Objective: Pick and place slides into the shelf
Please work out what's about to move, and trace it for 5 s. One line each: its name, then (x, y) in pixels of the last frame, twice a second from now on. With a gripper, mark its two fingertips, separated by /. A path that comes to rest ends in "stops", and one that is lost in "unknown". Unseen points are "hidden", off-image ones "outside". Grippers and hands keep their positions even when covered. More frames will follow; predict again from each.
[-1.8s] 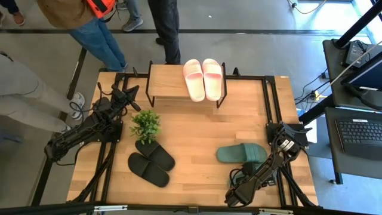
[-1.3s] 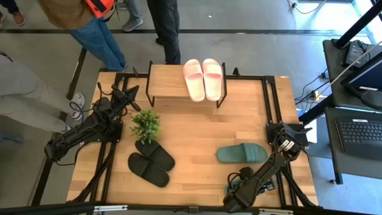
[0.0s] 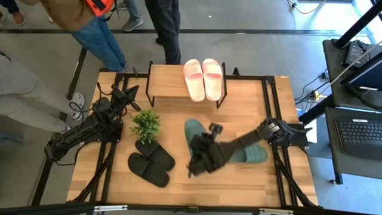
green slide sandal: (198, 145) (201, 130) (207, 126) (207, 124) stops
robot's right gripper: (202, 134)/(202, 134) (205, 121)/(205, 121) (212, 118)/(212, 118) (212, 115)/(212, 115) (211, 114)/(211, 113) (210, 116)/(212, 112) (207, 117)/(210, 113) (207, 122)/(210, 117) (209, 129)/(212, 124) (206, 148)/(208, 142) (203, 153)/(204, 147)

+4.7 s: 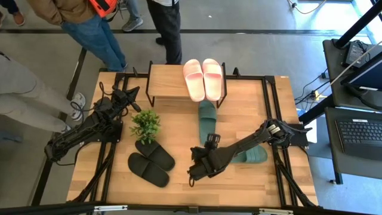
green slide sandal: (207, 122) (207, 122) (207, 122) (207, 122) (207, 122) (207, 122) (207, 122) (207, 120) (207, 112) (208, 103) (209, 99)
robot's right gripper: (205, 153)/(207, 147) (206, 151)/(206, 144) (206, 150)/(206, 144) (208, 147)/(208, 141) (208, 148)/(208, 142) (206, 148)/(206, 142) (206, 146)/(206, 144) (206, 142)/(206, 142) (206, 131)/(206, 131) (207, 122)/(207, 122) (208, 117)/(208, 116)

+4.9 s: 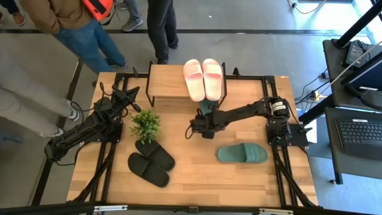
robot's right gripper: (208, 118)/(208, 118) (209, 114)/(209, 114) (209, 114)/(209, 113) (208, 117)/(209, 112) (208, 121)/(210, 115) (212, 141)/(216, 136) (230, 153)/(237, 151) (237, 157)/(244, 155) (243, 155)/(249, 154) (249, 156)/(254, 154) (251, 155)/(252, 155)

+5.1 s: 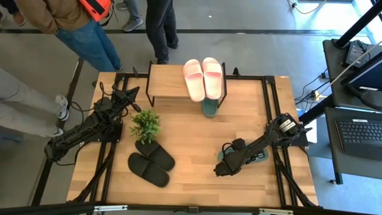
green slide sandal: (242, 154) (232, 159) (207, 149) (196, 137) (189, 127) (190, 122) (190, 119) stops
robot's right gripper: (251, 155)/(252, 155) (239, 157)/(240, 157) (215, 140)/(215, 140) (196, 124)/(196, 124) (193, 116)/(193, 116) (194, 112)/(194, 112) stops

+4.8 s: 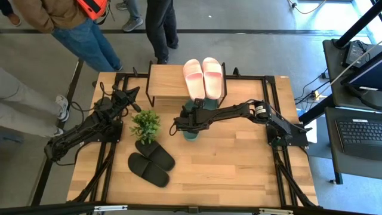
robot's right gripper: (195, 112)/(195, 110) (194, 113)/(195, 109) (194, 116)/(195, 112) (192, 119)/(194, 112) (191, 123)/(194, 114) (192, 146)/(193, 135) (190, 151)/(191, 140) (192, 144)/(192, 136) (192, 142)/(193, 136) stops

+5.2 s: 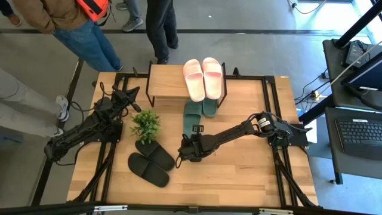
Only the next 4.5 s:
green slide sandal: (192, 119) (193, 114) (193, 105) (195, 100) (195, 100) (195, 99) (195, 98) stops
robot's right gripper: (192, 140)/(193, 139) (193, 134)/(193, 132) (194, 125)/(194, 123) (198, 120)/(198, 119) (197, 120)/(198, 119) (197, 120)/(198, 119) (195, 120)/(197, 118) (194, 118)/(196, 116) stops

